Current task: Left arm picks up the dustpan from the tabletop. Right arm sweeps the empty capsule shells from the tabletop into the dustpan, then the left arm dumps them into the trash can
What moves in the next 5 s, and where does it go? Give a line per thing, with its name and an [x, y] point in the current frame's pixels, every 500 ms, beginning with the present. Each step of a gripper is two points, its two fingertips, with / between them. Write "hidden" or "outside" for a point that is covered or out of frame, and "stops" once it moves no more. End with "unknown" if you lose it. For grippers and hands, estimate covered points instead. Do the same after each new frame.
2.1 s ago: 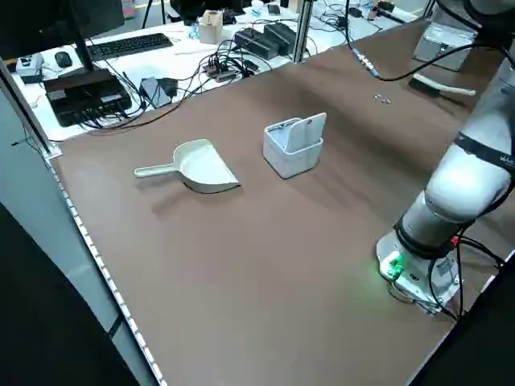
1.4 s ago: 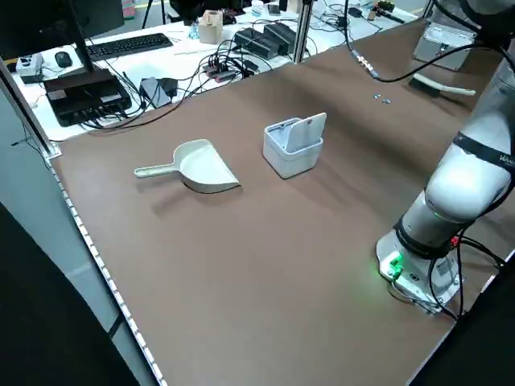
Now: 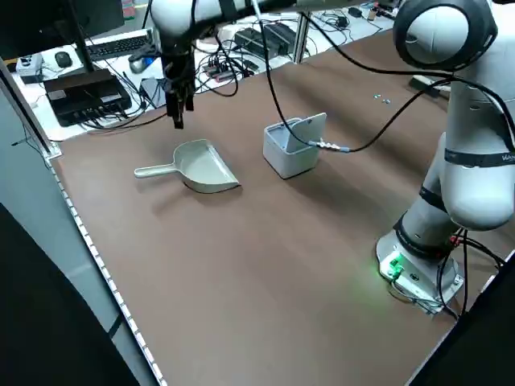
pale green dustpan: [196, 167] [196, 167] [196, 167] [196, 167] [196, 167] [195, 168] [194, 172] [190, 154] [213, 115] [255, 77] [301, 68]
left gripper: [179, 129]/[190, 111] [174, 150]/[181, 133] [169, 172]/[172, 156] [164, 175]/[167, 160] [159, 179]/[162, 164] [154, 182]/[157, 168] [151, 182]/[153, 174] [146, 161]/[148, 153] [169, 119]/[171, 111] [214, 79]/[216, 72] [268, 71]/[271, 65]
right gripper: outside outside outside outside outside [452, 90]/[459, 81] [451, 95]/[458, 85] [450, 95]/[456, 87] [450, 95]/[454, 89] stops

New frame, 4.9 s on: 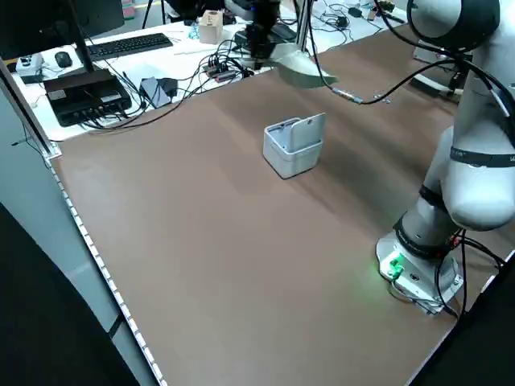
pale green dustpan: [293, 65] [323, 76] [344, 87] [359, 96] [363, 99] [367, 103] stops
hand brush with black bristles: [437, 86] [437, 86] [437, 86] [437, 86] [436, 85] [435, 85] [432, 82] [425, 77] [416, 80] [406, 89] [399, 93]
left gripper: [257, 69]/[260, 63] [297, 75]/[301, 69] [320, 84]/[324, 79] [336, 92]/[340, 87] [341, 95]/[345, 90] [346, 98]/[350, 93] stops
right gripper: [450, 95]/[453, 90] [450, 95]/[453, 90] [450, 95]/[453, 90] [450, 95]/[453, 90] [449, 95]/[452, 90] [448, 94]/[451, 89] [444, 92]/[447, 87] [436, 87]/[439, 82] [425, 89]/[429, 84] [414, 98]/[417, 93] [407, 103]/[410, 98]

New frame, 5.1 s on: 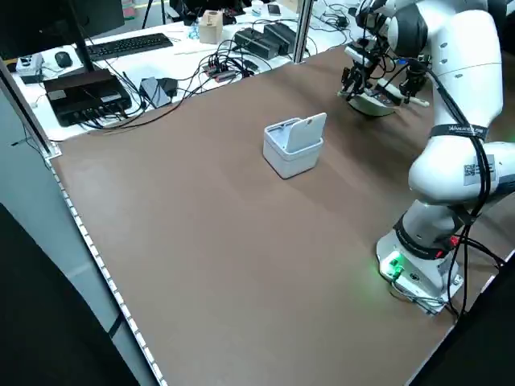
pale green dustpan: [368, 103] [368, 103] [368, 103] [368, 103] [368, 103] [368, 103] [368, 103] [368, 103] [368, 100] [369, 98] [368, 90]
hand brush with black bristles: [398, 93] [395, 93] [393, 93] [390, 94] [388, 96] [388, 96] [387, 94] [387, 93] [388, 86] [389, 79] [390, 74]
right gripper: [406, 104]/[409, 99] [403, 104]/[406, 99] [401, 104]/[404, 100] [399, 105]/[402, 100] [397, 107]/[400, 102] [396, 106]/[399, 101] [395, 104]/[398, 99] [394, 102]/[398, 97] [397, 94]/[400, 89] [399, 87]/[402, 82] [404, 78]/[407, 73]

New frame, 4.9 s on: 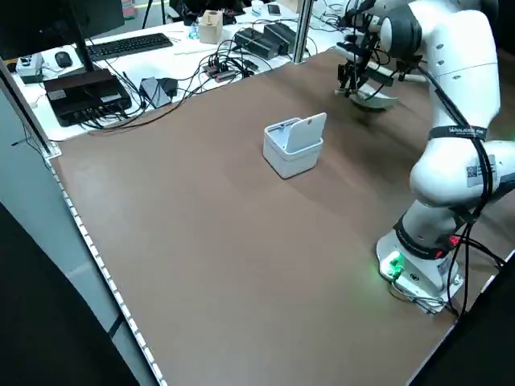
pale green dustpan: [369, 96] [365, 75] [357, 57] [343, 45] [329, 34] [320, 29] [310, 32] [290, 41] [279, 54] [267, 67] [257, 79]
hand brush with black bristles: [390, 74] hidden hidden hidden hidden hidden [430, 78] [426, 85] stops
left gripper: [346, 97]/[349, 92] [340, 84]/[343, 79] [330, 73]/[333, 67] [313, 64]/[316, 58] [296, 55]/[299, 49] [282, 50]/[284, 44] [266, 50]/[268, 44] [245, 58]/[247, 50] [234, 65]/[237, 57] [223, 72]/[227, 65] [215, 77]/[219, 70]
right gripper: [401, 81]/[404, 76] [413, 69]/[416, 64] [423, 63]/[426, 58] [431, 65]/[435, 60] [439, 67]/[443, 62] [443, 74]/[447, 69] [443, 83]/[446, 79] [439, 91]/[442, 86] [438, 93]/[441, 88] stops

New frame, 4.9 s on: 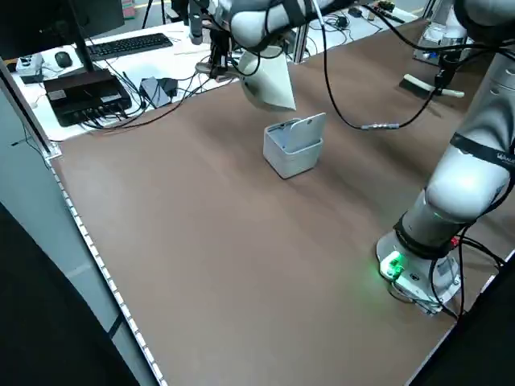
pale green dustpan: [257, 79] [262, 83] [267, 86] [273, 87] [272, 90] [271, 89] [269, 74] [263, 65] [242, 83] [222, 101] [206, 122]
left gripper: [214, 78]/[218, 71] [219, 69]/[223, 63] [228, 61]/[232, 56] [240, 56]/[244, 51] [237, 59]/[241, 54] [232, 61]/[237, 56] [223, 59]/[227, 52] [211, 61]/[215, 54] [194, 87]/[196, 79] [176, 112]/[178, 103] [162, 136]/[163, 128]
right gripper: [437, 96]/[440, 90] [435, 88]/[442, 82] [434, 84]/[443, 76] outside outside outside outside outside outside outside outside

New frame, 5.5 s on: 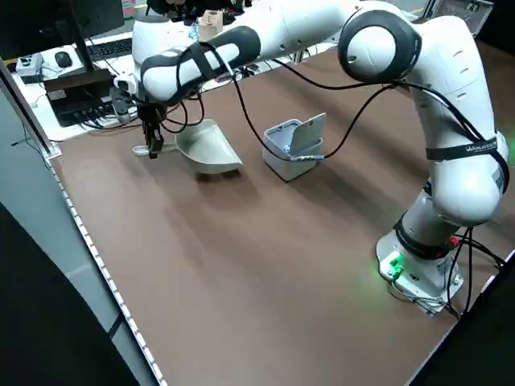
pale green dustpan: [198, 147] [199, 154] [200, 160] [200, 165] stops
left gripper: [153, 158]/[154, 150] [155, 167]/[157, 159] [157, 175]/[159, 167] [159, 180]/[163, 170] [162, 175]/[168, 163] [177, 126]/[186, 112] [193, 76]/[204, 60] [211, 40]/[224, 24] [235, 31]/[248, 18] [259, 22]/[271, 12] [274, 17]/[286, 8]

